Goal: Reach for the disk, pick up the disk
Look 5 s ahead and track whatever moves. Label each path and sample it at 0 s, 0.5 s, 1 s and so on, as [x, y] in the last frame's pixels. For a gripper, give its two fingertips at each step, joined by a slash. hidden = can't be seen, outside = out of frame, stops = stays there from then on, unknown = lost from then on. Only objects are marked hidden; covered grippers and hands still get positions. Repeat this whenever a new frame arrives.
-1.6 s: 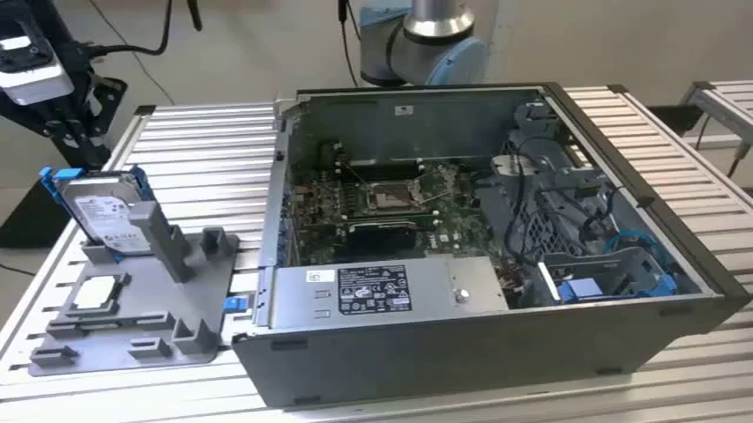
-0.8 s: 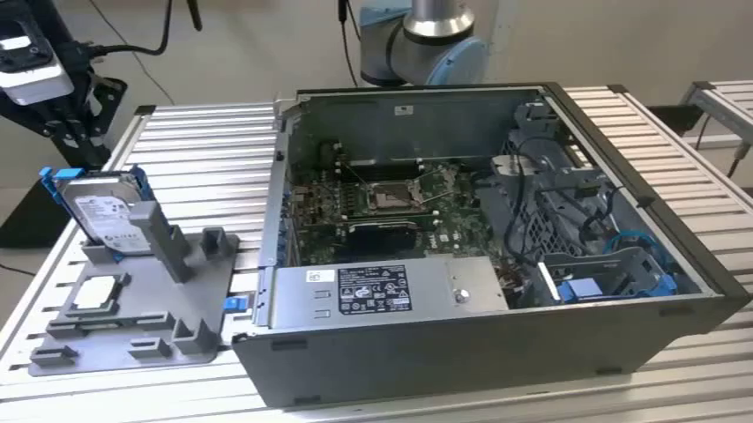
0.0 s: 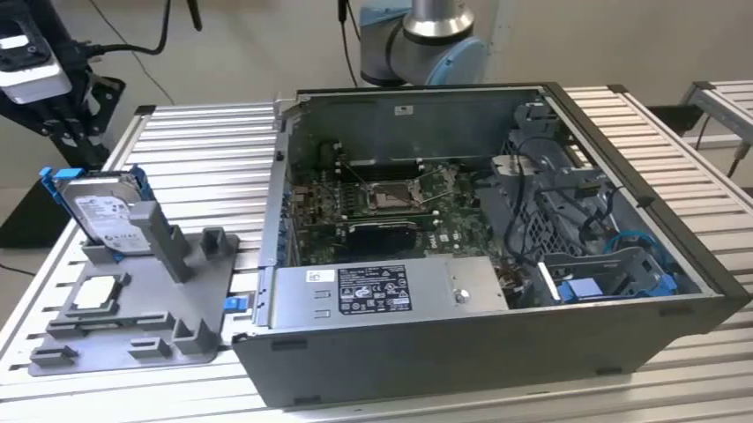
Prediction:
gripper: [97, 165]/[97, 165] [82, 165]/[82, 165] [67, 164]/[67, 164] [57, 166]/[57, 166] stops

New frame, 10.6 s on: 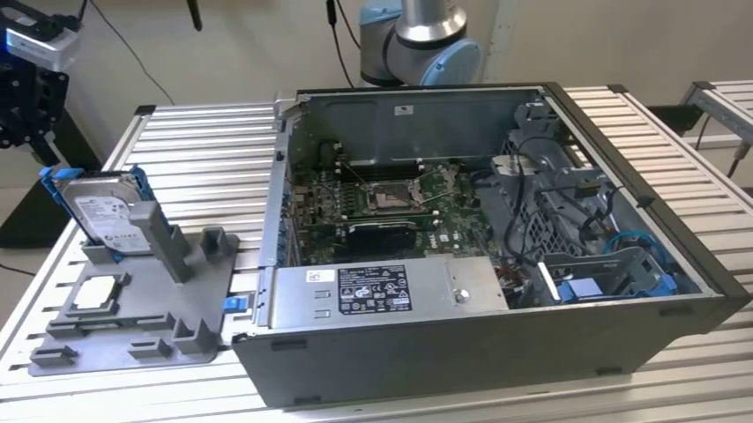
gripper: [47, 169]/[47, 169] [49, 169]/[49, 169] [52, 169]/[52, 169] [51, 170]/[51, 170] [51, 171]/[51, 171] [52, 172]/[52, 172] [52, 172]/[52, 172] [55, 170]/[55, 170] [56, 169]/[56, 169] [70, 139]/[29, 185] [75, 141]/[36, 186]

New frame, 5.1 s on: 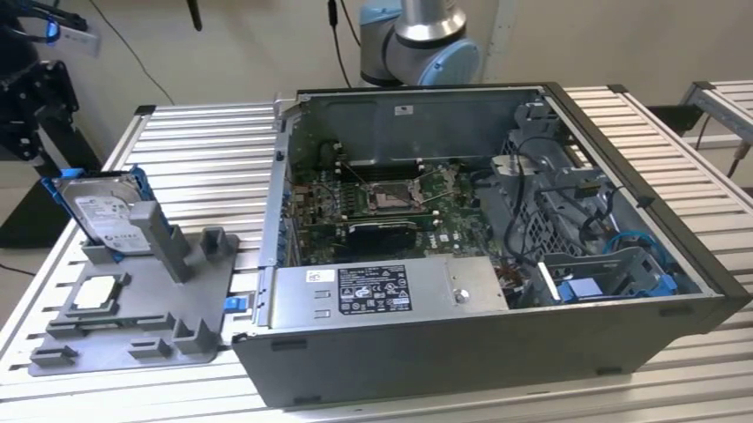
gripper: [76, 141]/[37, 187] [81, 146]/[45, 191] [83, 151]/[48, 197] [86, 156]/[53, 202] [89, 161]/[57, 207] [93, 166]/[61, 212] [96, 171]/[65, 217] [98, 178]/[68, 224] [99, 182]/[72, 228] [101, 185]/[75, 231] [103, 187]/[77, 233]

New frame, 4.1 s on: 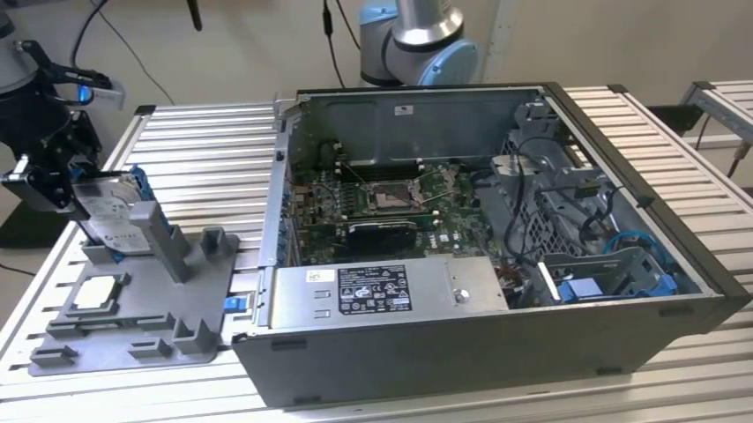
gripper: [100, 182]/[72, 228] [102, 186]/[75, 232] [103, 188]/[77, 234] [97, 213]/[94, 219] stops

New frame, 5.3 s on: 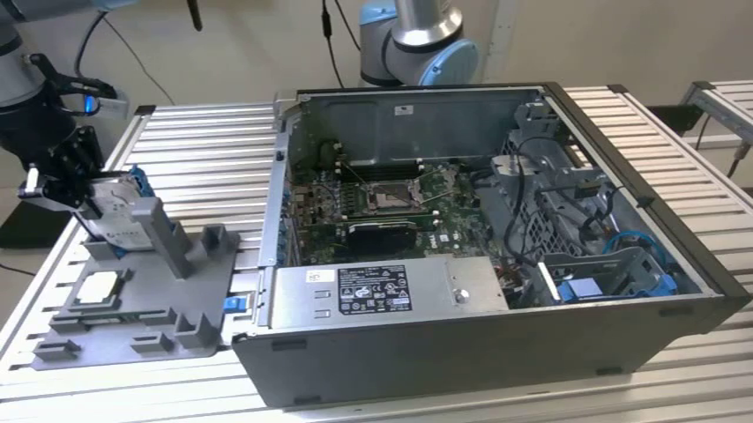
hard disk in blue caddy: [115, 211] [115, 209] [112, 205] [107, 196] [102, 185] [96, 176] [91, 166] [85, 156] [79, 146] [74, 140] [70, 133]
gripper: [97, 216]/[97, 216] [96, 215]/[96, 215] [90, 208]/[90, 208] [84, 198]/[84, 198] [75, 187]/[75, 187] [69, 178]/[69, 178] [59, 166]/[59, 166] [52, 156]/[52, 156] [46, 148]/[46, 148] [40, 141]/[40, 141] [36, 135]/[36, 135]

